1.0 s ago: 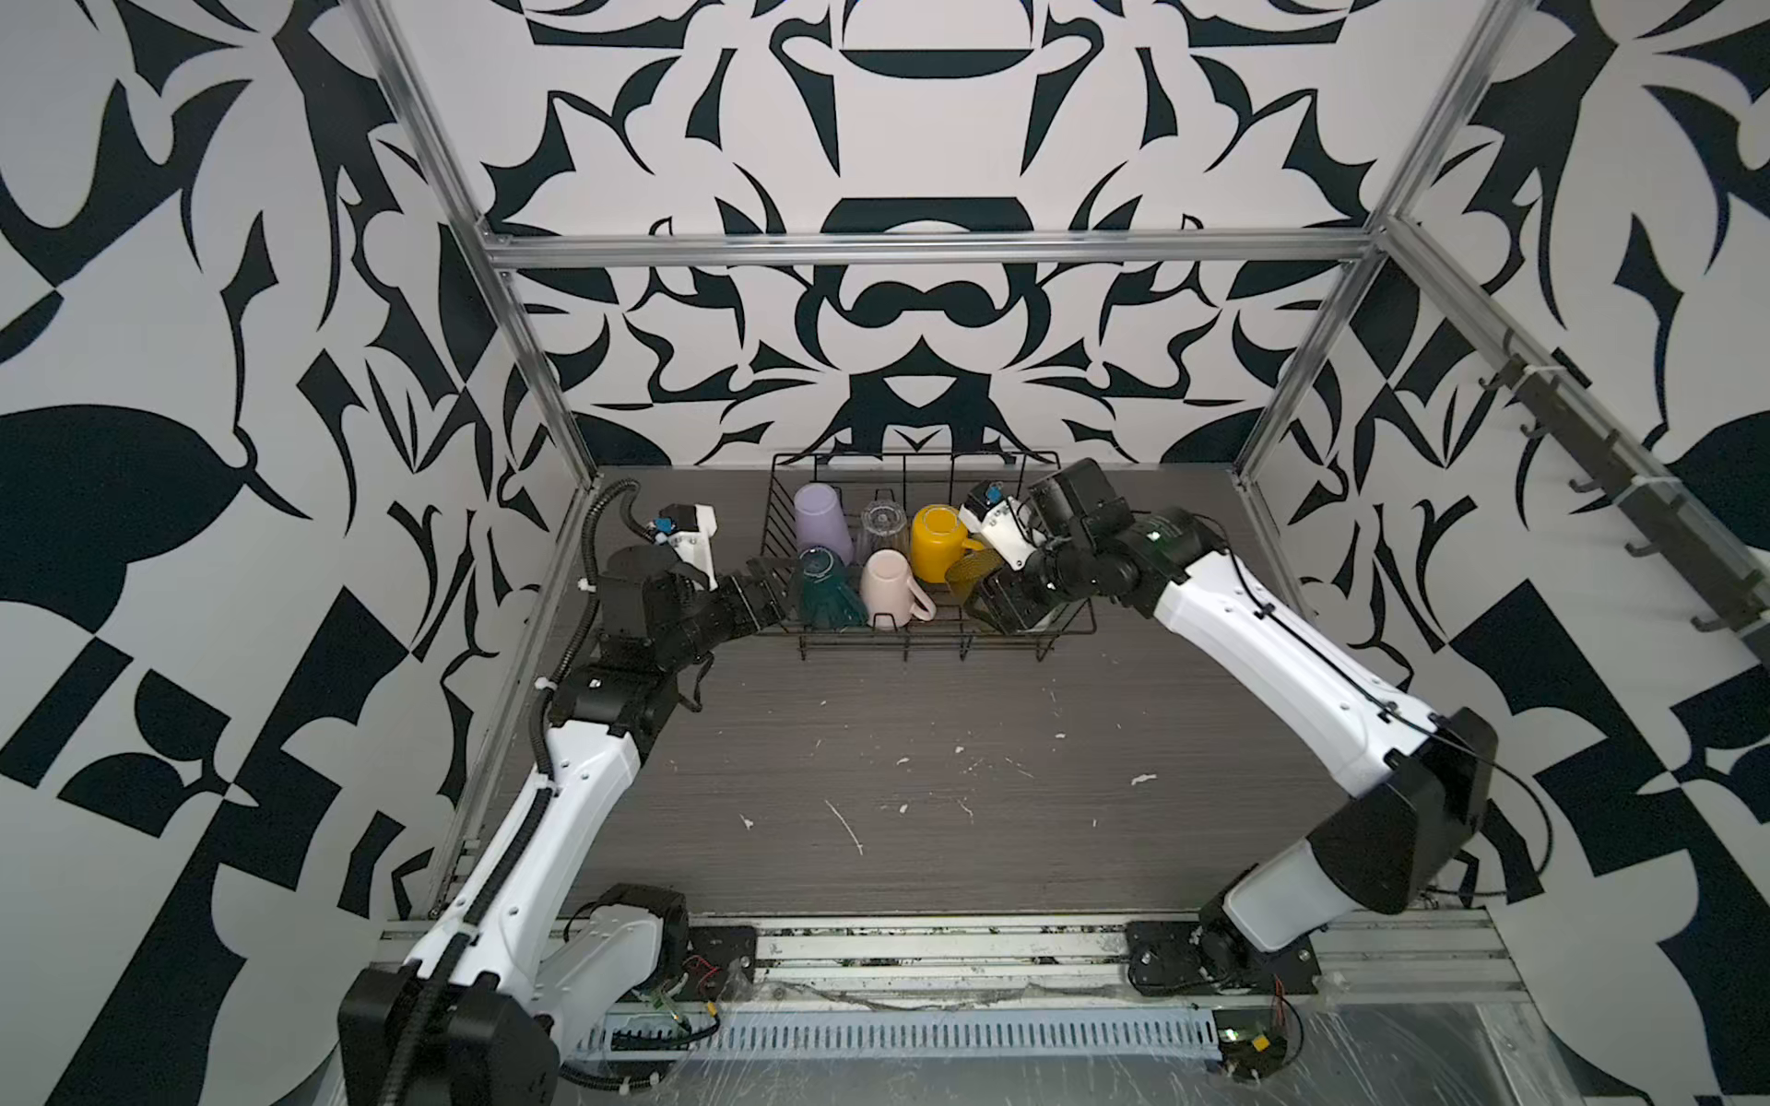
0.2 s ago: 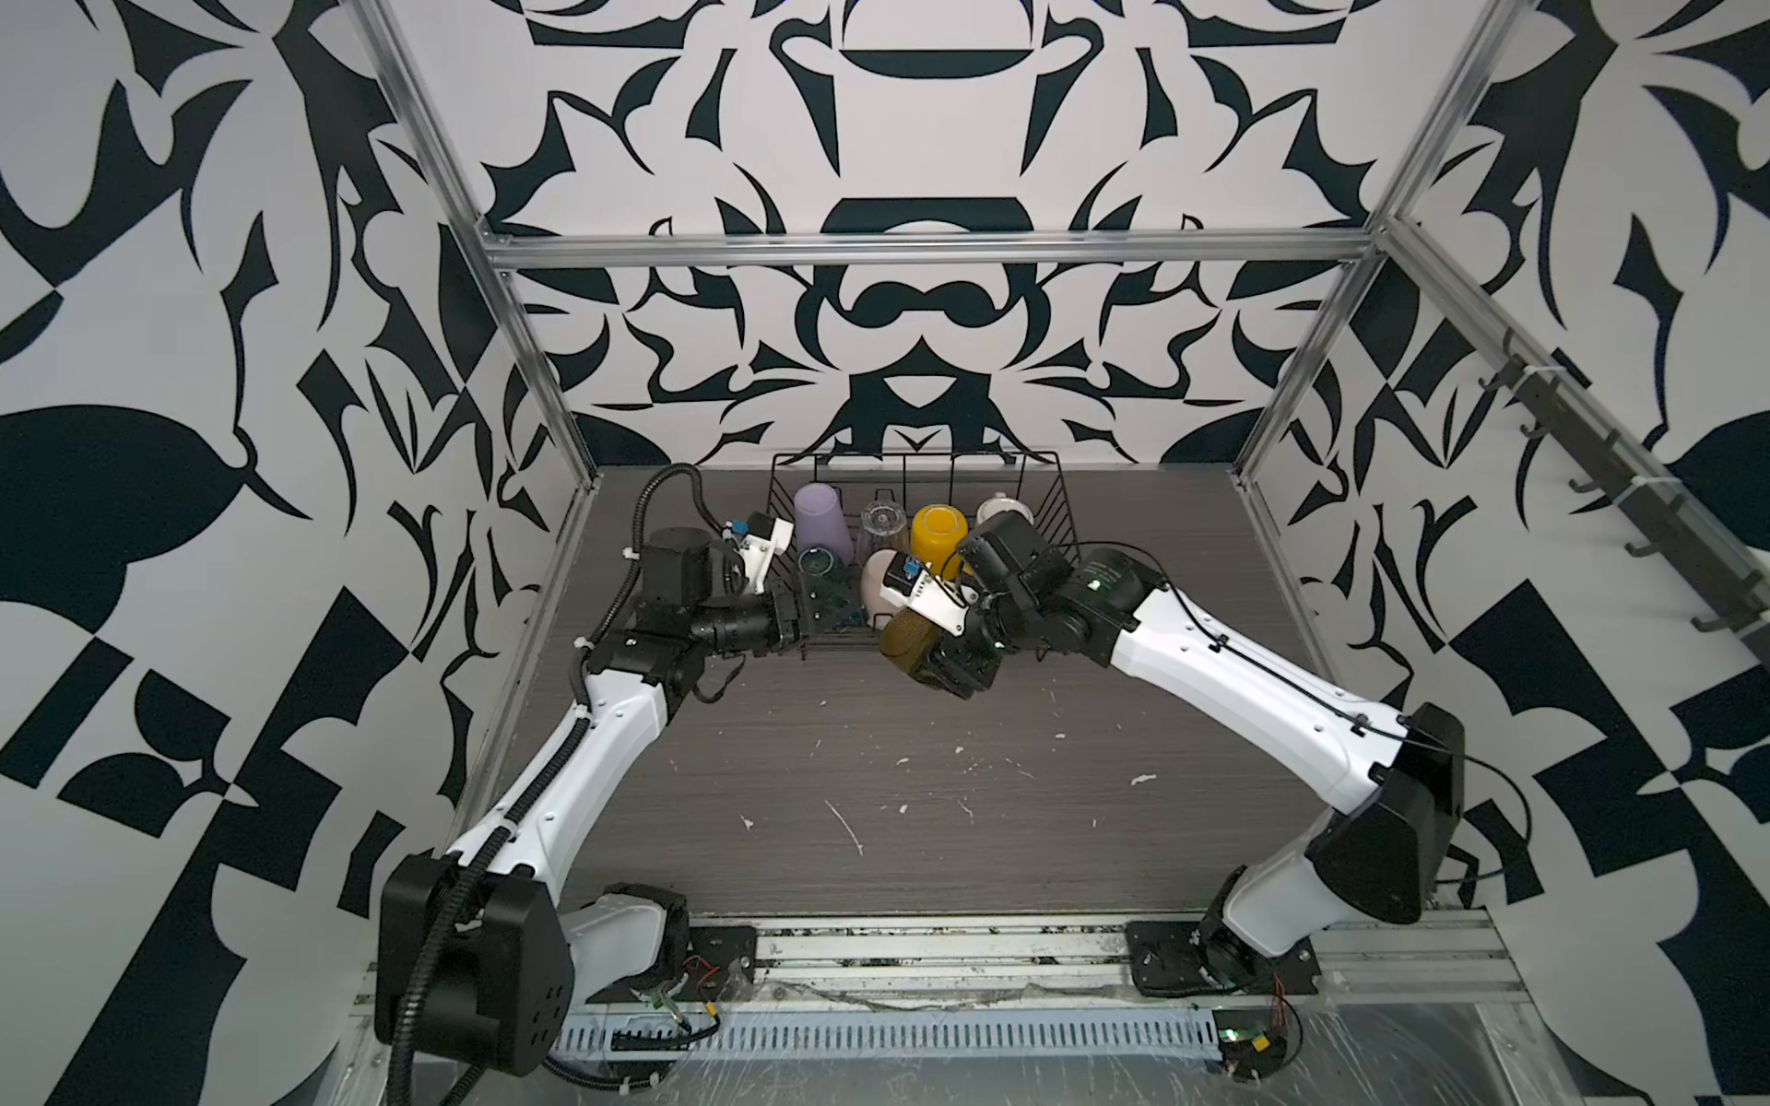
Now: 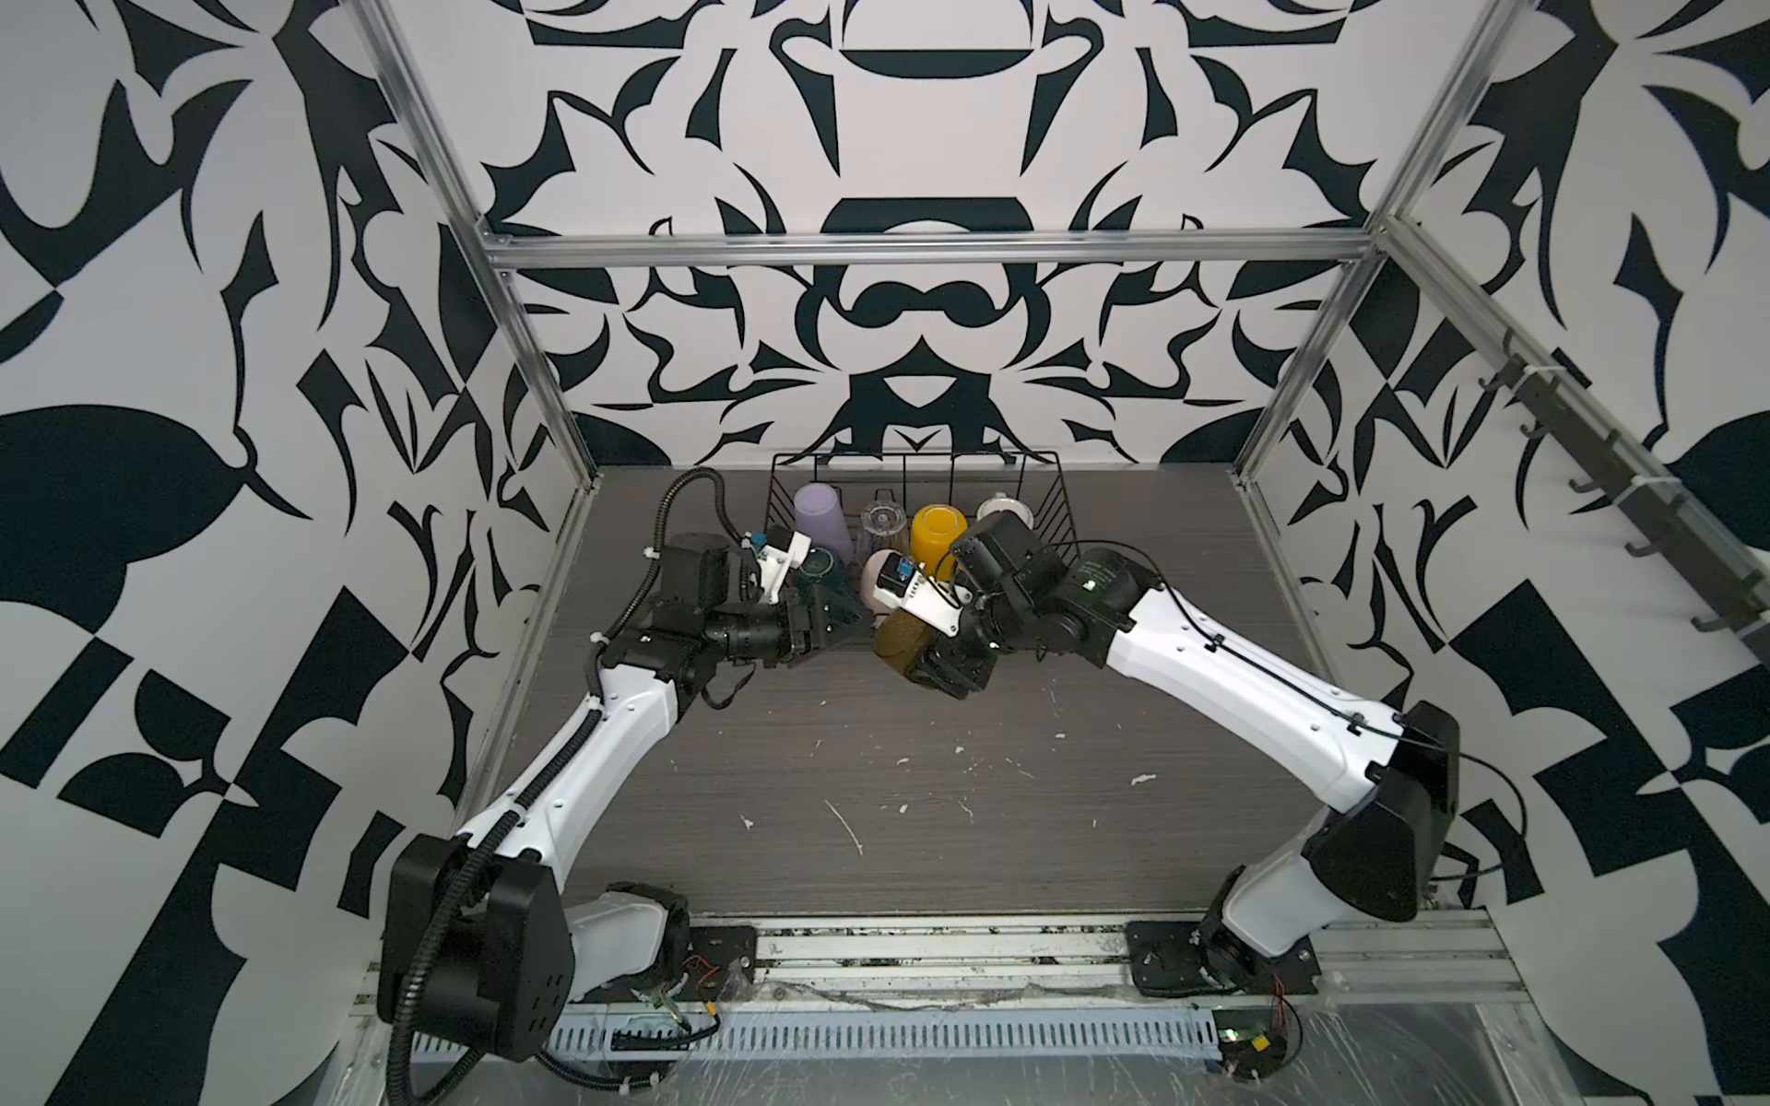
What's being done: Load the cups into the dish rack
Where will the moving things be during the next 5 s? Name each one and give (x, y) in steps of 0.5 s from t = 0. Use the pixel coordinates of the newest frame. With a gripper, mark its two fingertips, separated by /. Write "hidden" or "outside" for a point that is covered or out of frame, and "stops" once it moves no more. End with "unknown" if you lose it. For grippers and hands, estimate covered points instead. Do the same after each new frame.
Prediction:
olive-amber glass cup: (904, 641) (894, 648) (883, 654) (880, 647) (889, 620) (890, 614) (888, 614) (888, 617) (886, 617) (884, 612) (910, 586)
right gripper: (924, 636)/(904, 672) (915, 642)/(897, 678) (907, 649)/(889, 685) (908, 641)/(894, 678) (924, 612)/(915, 651) (907, 618)/(903, 641) (891, 622)/(887, 641) (882, 619)/(874, 650) (880, 619)/(872, 650) (880, 615)/(868, 644) (910, 593)/(898, 615)

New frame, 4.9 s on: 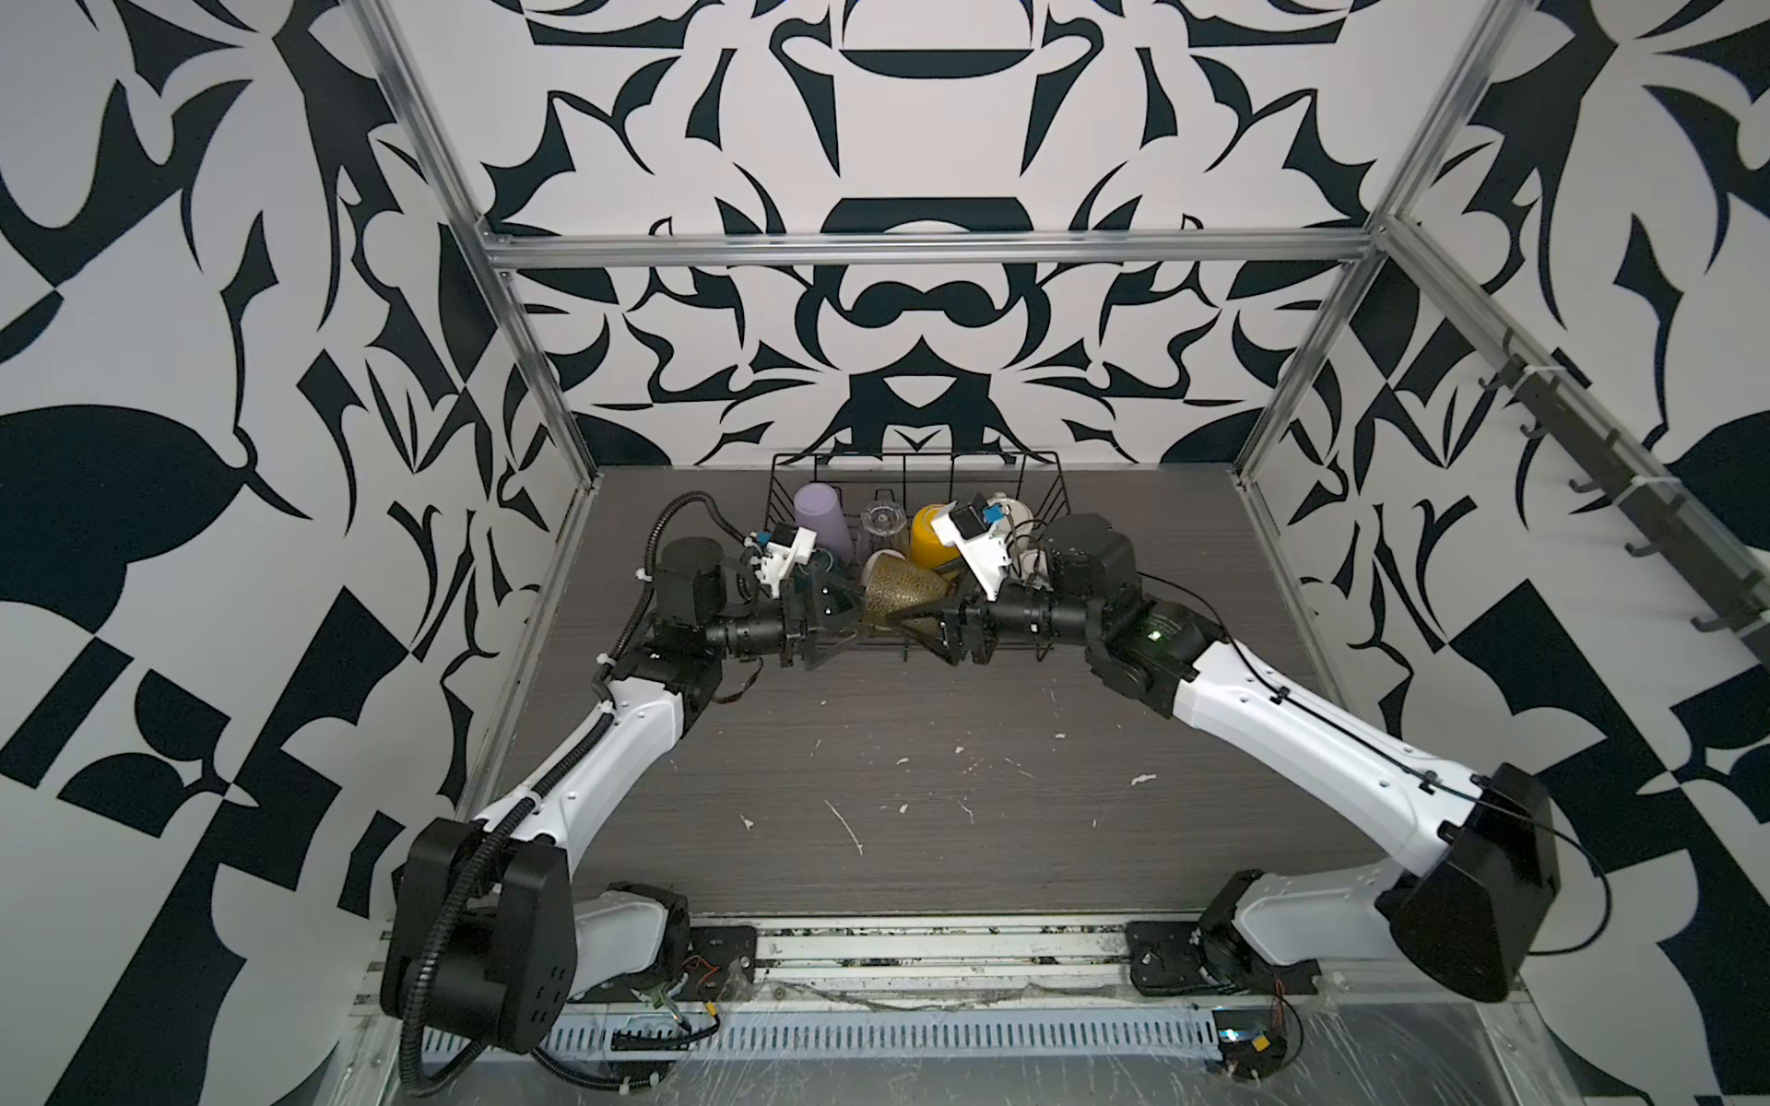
olive-amber glass cup: (902, 592) (946, 563) (964, 560) (973, 565) (969, 581) (965, 595) stops
left gripper: (855, 597)/(852, 650) (795, 576)/(803, 616) (759, 566)/(762, 616) (738, 565)/(735, 620) (733, 567)/(732, 623) (730, 570)/(730, 625) (728, 571)/(730, 627) (727, 573)/(730, 628) (719, 571)/(725, 624) (699, 560)/(713, 615) (685, 595)/(707, 644)
right gripper: (902, 600)/(890, 622) (943, 566)/(930, 586) (960, 548)/(946, 573) (969, 546)/(953, 570) (973, 568)/(948, 587) (977, 587)/(943, 601) (980, 591)/(943, 605) (982, 592)/(942, 606) (981, 577)/(950, 596) (980, 554)/(975, 585) (1076, 587)/(1078, 620)

